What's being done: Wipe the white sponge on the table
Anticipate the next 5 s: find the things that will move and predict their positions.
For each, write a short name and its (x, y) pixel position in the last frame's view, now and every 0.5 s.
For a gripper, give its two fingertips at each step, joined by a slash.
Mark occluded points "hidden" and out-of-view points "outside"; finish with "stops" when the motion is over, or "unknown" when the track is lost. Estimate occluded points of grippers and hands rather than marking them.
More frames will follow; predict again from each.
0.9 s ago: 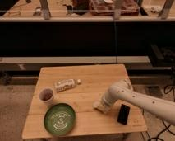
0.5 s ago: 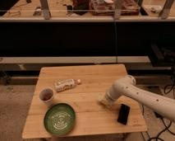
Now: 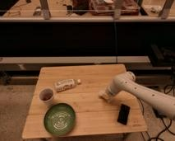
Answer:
white sponge: (106, 97) (97, 93) (96, 95) (94, 98) (93, 100) (91, 103) (90, 105) (90, 107) (90, 107) (92, 105) (98, 103)
robot's right gripper: (104, 94)/(105, 93) (95, 91)/(96, 90) (91, 94)/(92, 93) (92, 102)/(92, 100) (90, 107)/(90, 106) (90, 102)/(90, 101) (88, 105)/(88, 104) (90, 104)/(90, 103) (89, 104)/(89, 103) (91, 103)/(91, 102) (97, 102)/(98, 101)

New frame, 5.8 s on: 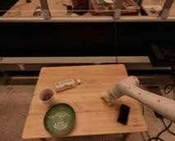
white sponge: (107, 99) (98, 100) (89, 101) (93, 107) (105, 109) (107, 101) (101, 95) (95, 97) (94, 106) (105, 112) (109, 105)
robot's right gripper: (106, 96)/(106, 95) (96, 93)/(97, 92) (86, 97)/(87, 96) (90, 104)/(91, 103) (105, 106)/(105, 105) (107, 98)/(107, 97) (101, 91)/(102, 90) (91, 94)/(91, 93) (92, 103)/(93, 102) (104, 109)/(105, 108) (108, 103)/(109, 102)

